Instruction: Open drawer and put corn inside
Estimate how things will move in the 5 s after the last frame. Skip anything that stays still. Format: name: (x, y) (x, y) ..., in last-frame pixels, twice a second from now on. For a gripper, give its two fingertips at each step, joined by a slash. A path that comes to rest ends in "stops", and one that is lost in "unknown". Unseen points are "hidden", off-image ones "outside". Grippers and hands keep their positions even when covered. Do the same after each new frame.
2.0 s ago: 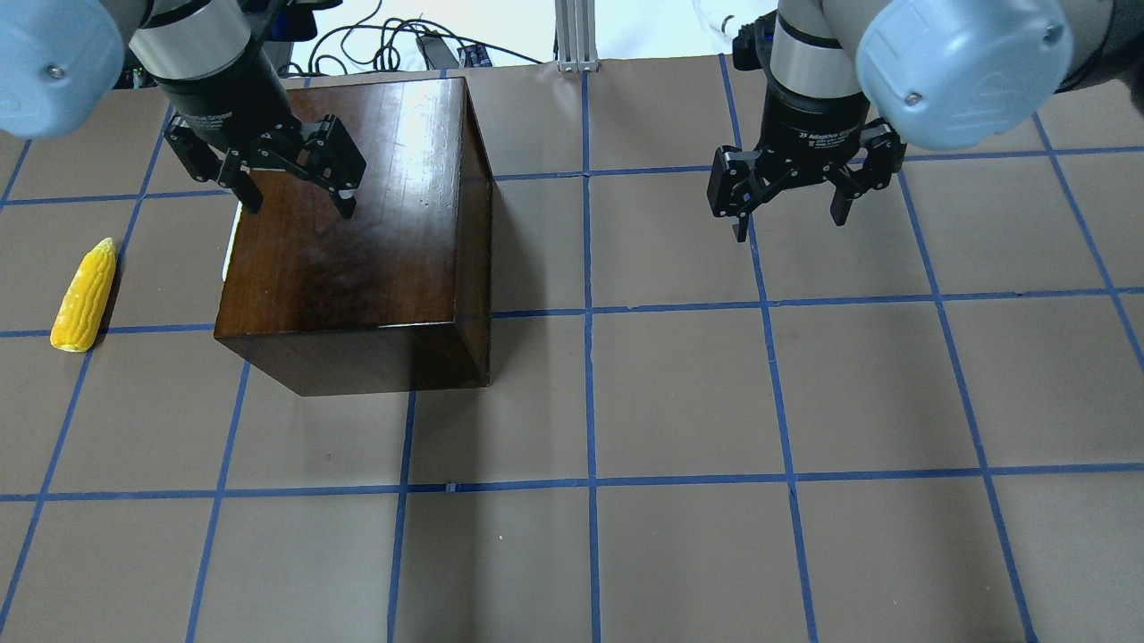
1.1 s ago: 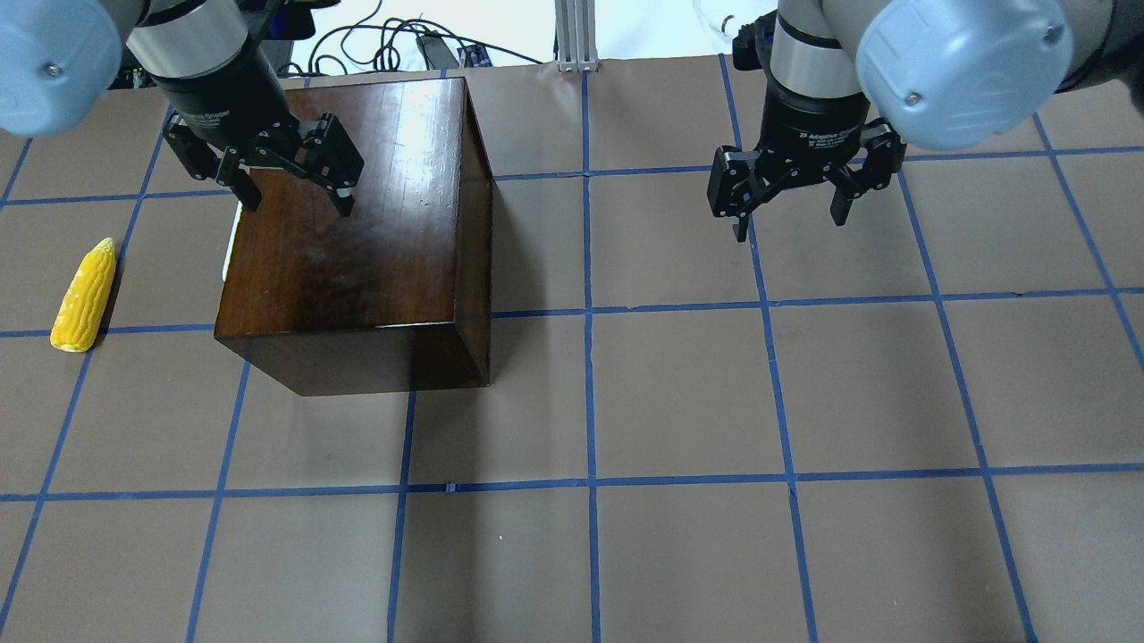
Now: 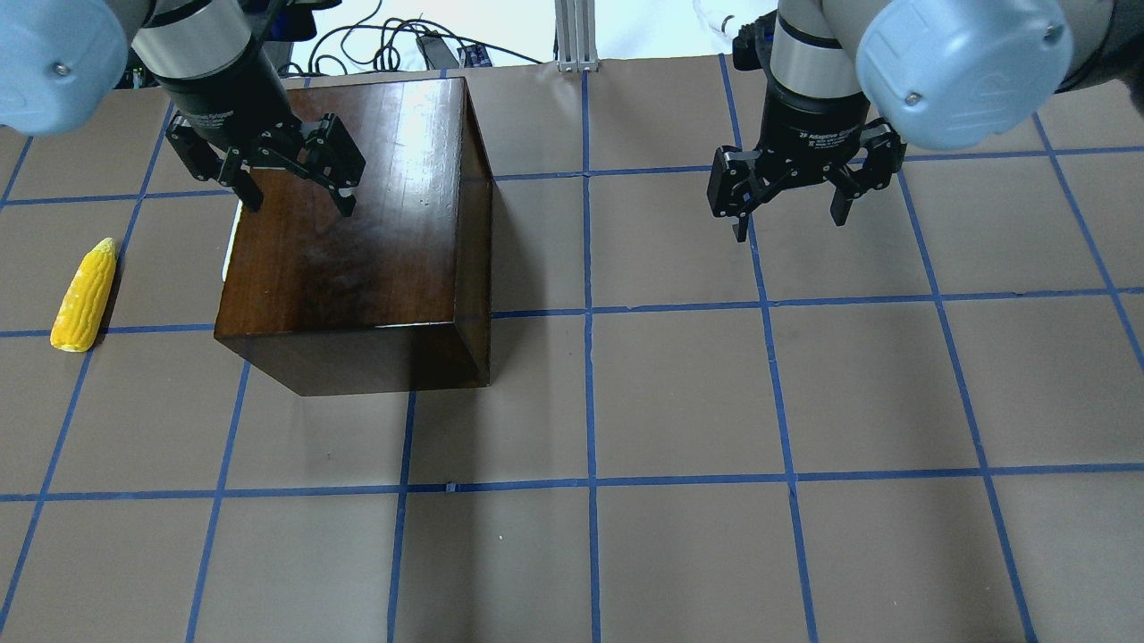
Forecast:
robot's left gripper: (264, 207)/(348, 210) (263, 207)/(348, 210) (262, 206)/(346, 210) (261, 205)/(345, 209) (261, 206)/(345, 210) (261, 206)/(345, 210) (261, 202)/(345, 206) (234, 191)/(318, 192) (166, 189)/(249, 180) (81, 189)/(157, 181) (63, 192)/(128, 188)

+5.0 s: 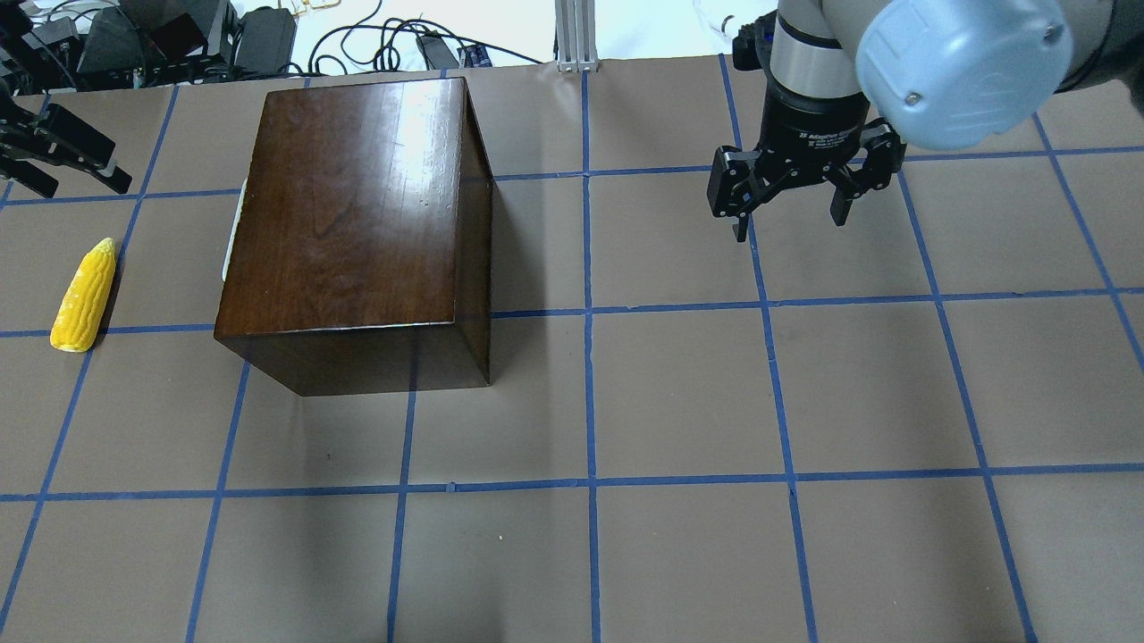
robot's left gripper: (61, 192)/(127, 188) (109, 199)/(163, 193) (151, 213)/(199, 199) (179, 226)/(222, 208) (200, 232)/(240, 212) (216, 245)/(255, 225) (222, 252)/(260, 232) (224, 256)/(262, 236) (220, 253)/(258, 233) (212, 255)/(251, 237) (204, 250)/(244, 232)

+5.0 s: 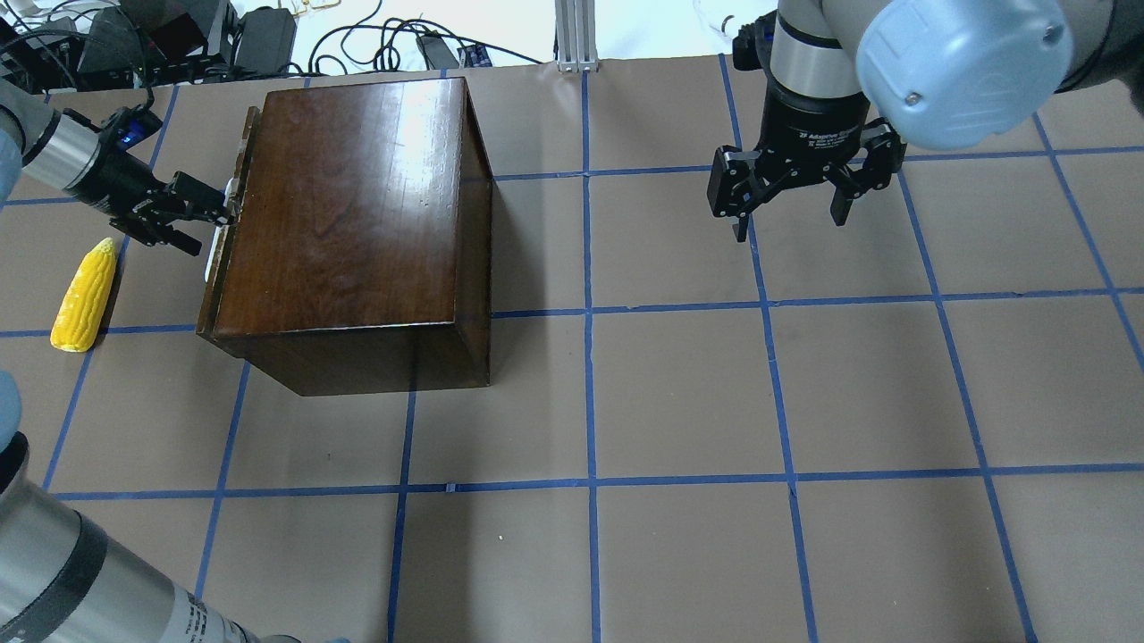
wooden drawer with pale interior: (302, 232) (300, 232) (294, 232) (279, 233) (266, 234) (255, 235) (245, 236) (235, 236) (225, 235) (206, 236) (200, 238)
robot's left gripper: (204, 251)/(244, 233) (201, 247)/(241, 229) (196, 243)/(236, 227) (182, 241)/(223, 227) (164, 247)/(205, 232) (155, 249)/(196, 235) (142, 243)/(184, 230) (131, 241)/(173, 229) (118, 236)/(161, 226) (98, 238)/(143, 229) (83, 234)/(129, 225)

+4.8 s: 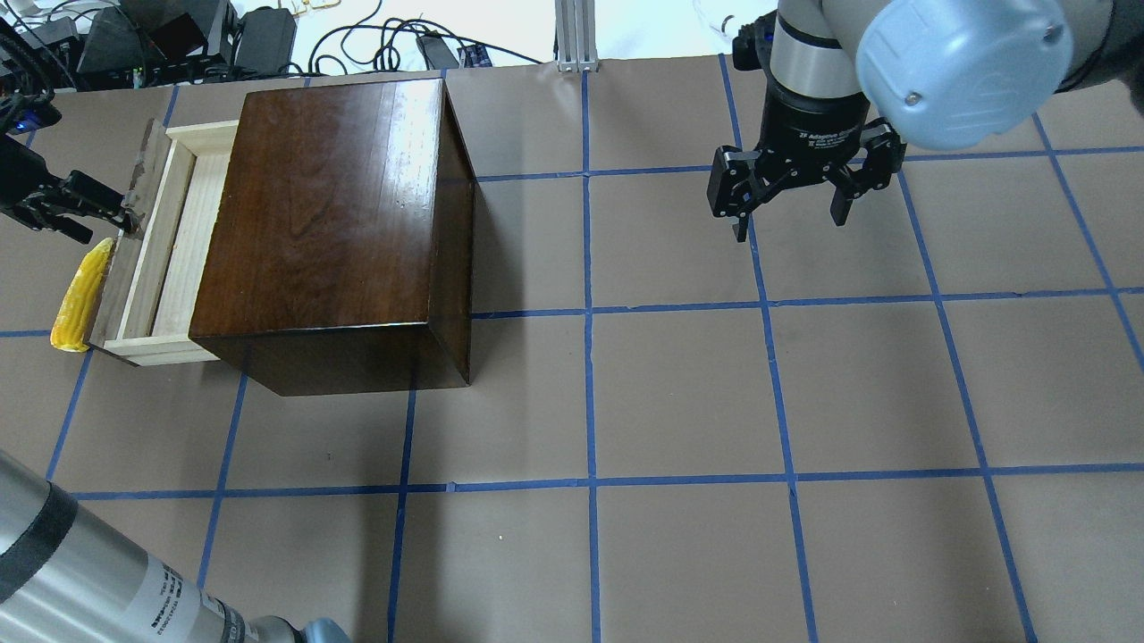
yellow corn cob: (84, 295) (84, 295) (84, 295) (84, 295) (84, 295) (86, 296) (71, 277) (53, 255) (35, 189) (57, 153) (119, 173)
robot's left gripper: (91, 237)/(136, 229) (46, 226)/(96, 218) (12, 250)/(66, 242) (31, 281)/(84, 276) (47, 296)/(101, 291) (68, 298)/(120, 293) (83, 296)/(108, 294) (45, 250)/(71, 249) (25, 187)/(43, 187) (67, 151)/(86, 151) (139, 176)/(159, 173)

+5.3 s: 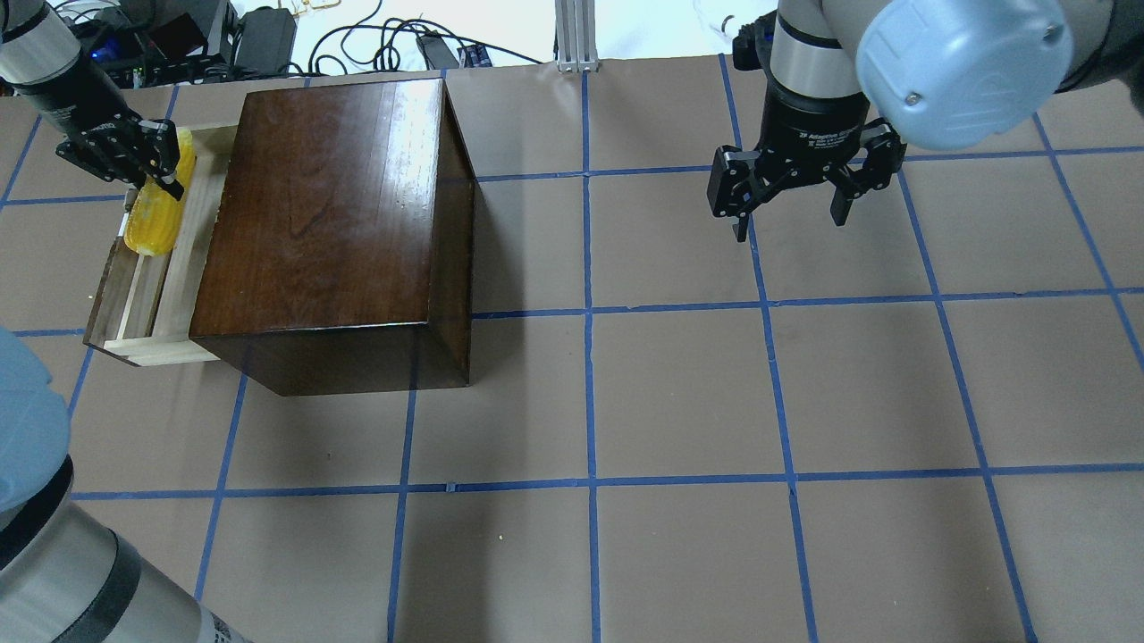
yellow corn cob: (161, 195) (178, 215) (188, 215) stops
robot's left gripper: (159, 197)/(178, 195) (176, 219)/(194, 216) (197, 219)/(214, 216) (191, 219)/(226, 211) (162, 208)/(223, 194) (135, 181)/(205, 172) (182, 143)/(259, 145) (238, 161)/(319, 159) (272, 208)/(356, 204) (275, 233)/(361, 229) (274, 234)/(359, 230)

